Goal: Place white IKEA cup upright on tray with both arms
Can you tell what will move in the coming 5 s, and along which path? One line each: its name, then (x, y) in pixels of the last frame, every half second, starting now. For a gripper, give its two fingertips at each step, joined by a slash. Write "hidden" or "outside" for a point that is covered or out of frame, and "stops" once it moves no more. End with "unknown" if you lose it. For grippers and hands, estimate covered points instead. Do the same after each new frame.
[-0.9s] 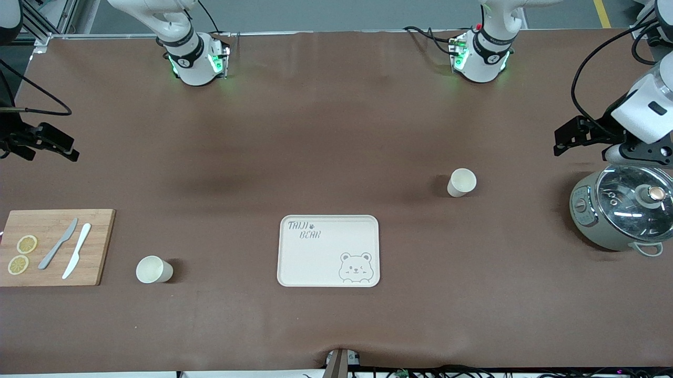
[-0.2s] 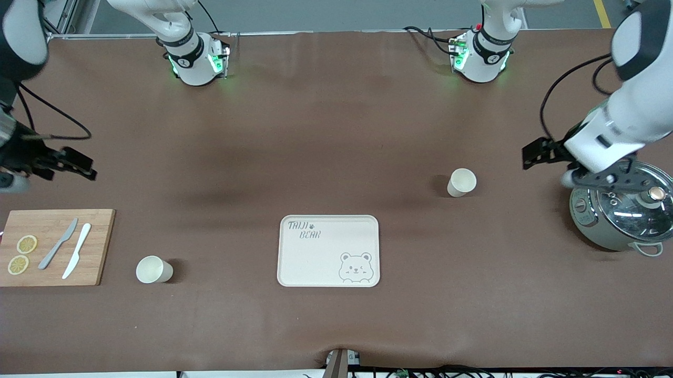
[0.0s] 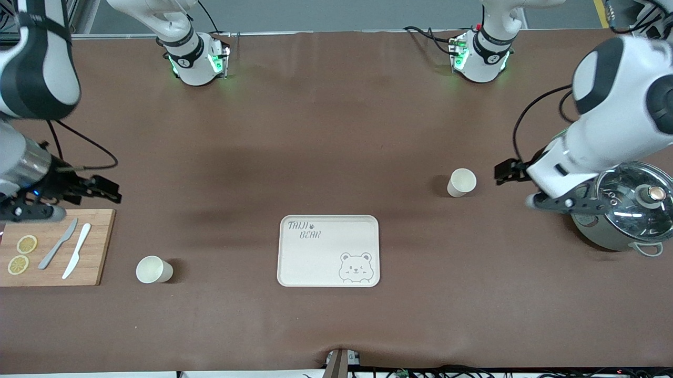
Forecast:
white cup: (462, 183) (462, 183) (462, 183) (462, 183) (462, 183) (462, 183) (461, 187) (460, 193) (437, 205) (395, 225) (372, 235)
robot's left gripper: (500, 181)/(539, 186) (458, 207)/(493, 212) (453, 195)/(484, 200) (464, 186)/(493, 191) (460, 188)/(488, 193) (457, 189)/(485, 194) (458, 189)/(479, 193) (468, 198)/(469, 198) (451, 208)/(452, 208) (401, 229)/(403, 229) (373, 246)/(374, 246)
robot's right gripper: (81, 199)/(117, 198) (114, 243)/(147, 242) (139, 267)/(169, 265) (150, 275)/(178, 272) (162, 276)/(169, 275) (169, 277)/(170, 277) (204, 273)/(205, 273) (262, 268)/(263, 268) (299, 255)/(300, 255) (305, 252)/(306, 252) (289, 251)/(309, 258)

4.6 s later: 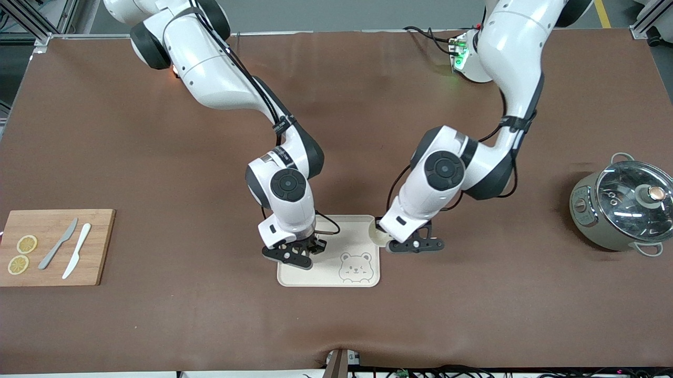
white cup: (382, 231) (369, 237) (355, 243) (350, 246) stops
robot's left gripper: (391, 233)/(392, 233) (369, 249)/(370, 249) (363, 250)/(364, 250) (357, 250)/(363, 250) (375, 253)/(405, 249) (486, 253)/(523, 257) (541, 221)/(581, 224) (562, 168)/(605, 172) (538, 137)/(582, 144) (538, 133)/(583, 135) (552, 135)/(599, 137)
robot's right gripper: (302, 252)/(308, 253) (279, 251)/(306, 260) (225, 259)/(258, 267) (153, 265)/(188, 271) (83, 252)/(120, 257) (49, 221)/(87, 224) (37, 187)/(76, 189) (37, 167)/(77, 168) (41, 160)/(81, 160) stops

